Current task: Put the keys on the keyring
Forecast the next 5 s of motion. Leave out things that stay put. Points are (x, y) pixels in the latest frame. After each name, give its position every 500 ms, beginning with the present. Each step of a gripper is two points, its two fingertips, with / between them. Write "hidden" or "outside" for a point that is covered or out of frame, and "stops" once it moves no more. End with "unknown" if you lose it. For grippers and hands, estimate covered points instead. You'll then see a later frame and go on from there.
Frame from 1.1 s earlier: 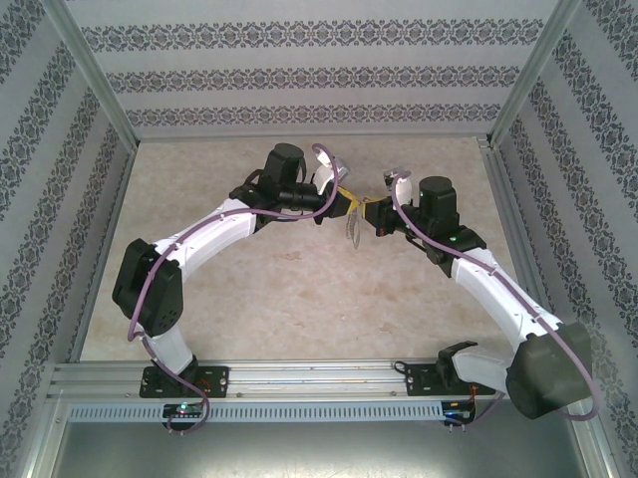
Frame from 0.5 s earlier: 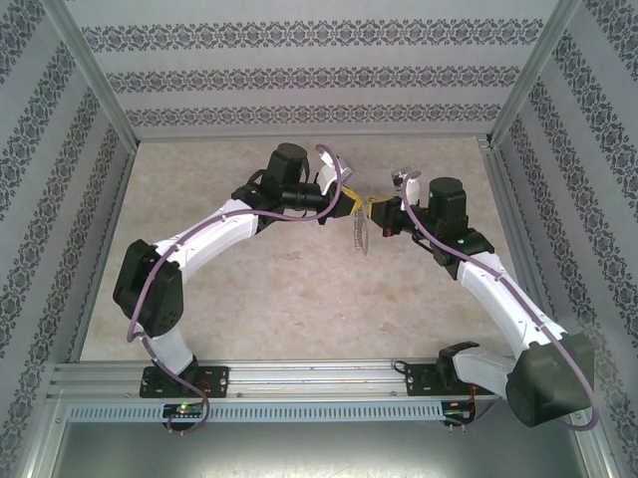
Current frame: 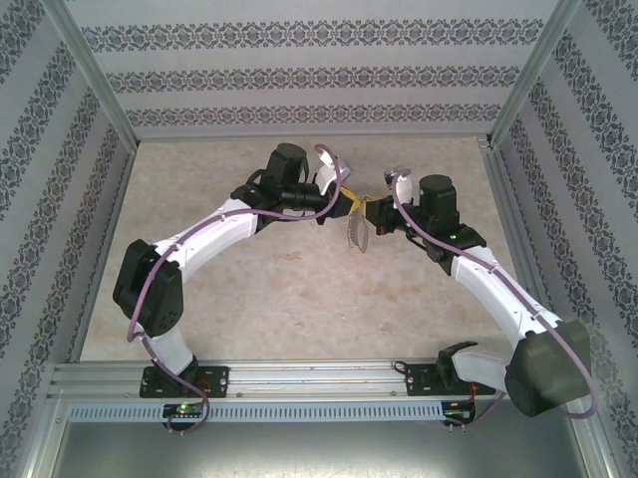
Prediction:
grey metal keyring plate with rings: (358, 228) (360, 228) (363, 228) (358, 229) (358, 229) (372, 206) (356, 200) (314, 181) (311, 199) (316, 206) (317, 210)
key with yellow tag: (367, 202) (371, 207) (376, 211) (370, 207) (373, 204) (379, 189) (361, 180) (324, 162) hidden hidden hidden
robot's left gripper: (359, 204)/(359, 204) (360, 205)/(361, 206) (361, 208)/(361, 208) (360, 209)/(360, 210) (360, 207)/(360, 207) (348, 210)/(356, 226) (314, 189)/(338, 211) (285, 181)/(315, 197) stops
robot's right gripper: (363, 205)/(364, 204) (372, 210)/(372, 209) (373, 213)/(374, 213) (366, 209)/(367, 209) (370, 206)/(371, 206) (378, 190)/(379, 190) (365, 183)/(365, 182) (323, 165)/(324, 165) (328, 201)/(329, 201) (335, 225)/(335, 225) (329, 246)/(338, 246)

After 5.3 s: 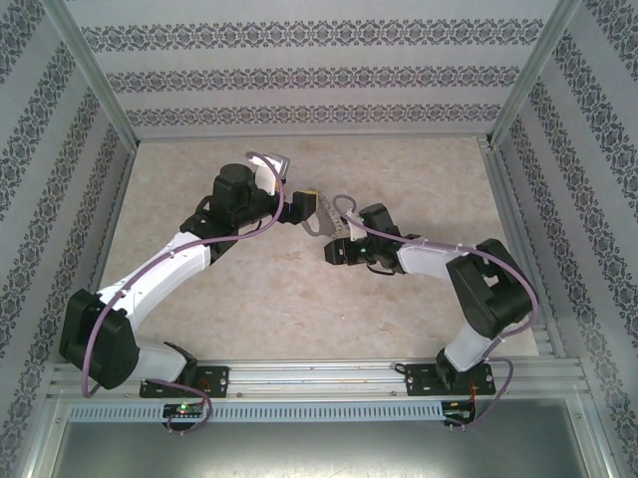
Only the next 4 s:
robot's left gripper: (286, 181)/(315, 195) (273, 179)/(304, 192) (238, 185)/(276, 196) (201, 200)/(238, 205) (190, 213)/(227, 216) (189, 226)/(224, 228) (195, 228)/(230, 231) (190, 218)/(224, 219) (191, 220)/(225, 221)
robot's right gripper: (326, 253)/(338, 252) (340, 235)/(366, 230) (407, 200)/(442, 207) (425, 203)/(462, 209) (430, 214)/(467, 218) (420, 222)/(456, 223) (411, 222)/(446, 221) (415, 214)/(449, 215) (412, 215)/(446, 216)

